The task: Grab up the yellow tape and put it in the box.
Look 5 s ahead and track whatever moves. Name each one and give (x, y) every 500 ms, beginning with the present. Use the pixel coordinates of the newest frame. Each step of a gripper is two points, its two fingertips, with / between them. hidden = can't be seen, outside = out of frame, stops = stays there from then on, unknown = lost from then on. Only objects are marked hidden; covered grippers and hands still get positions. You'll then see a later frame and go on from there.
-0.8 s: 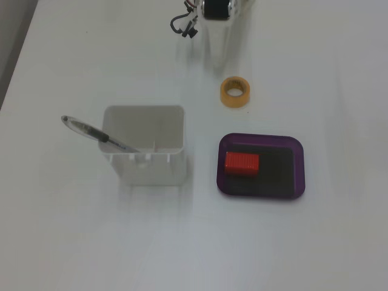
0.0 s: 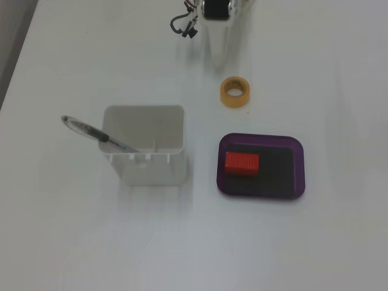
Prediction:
yellow tape roll: (235, 92) (235, 92) (235, 92) (235, 92) (235, 92) (236, 92) (247, 77) (302, 64) (307, 91) (297, 127) (287, 160)
gripper: (216, 60)/(216, 61) (215, 55)/(215, 55) (215, 54)/(215, 55) (219, 63)/(218, 74) (240, 69)/(243, 81) (238, 73)/(240, 83) (239, 65)/(239, 65) (306, 53)/(306, 53) (298, 110)/(298, 110) (287, 144)/(287, 145) (285, 146)/(287, 148)

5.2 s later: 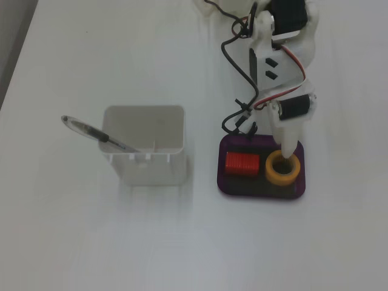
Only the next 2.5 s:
gripper: (283, 143)/(287, 149) (290, 78)/(298, 83) (245, 12)/(248, 14) (219, 54)/(219, 57) (220, 58)/(220, 59) (220, 58)/(220, 59)

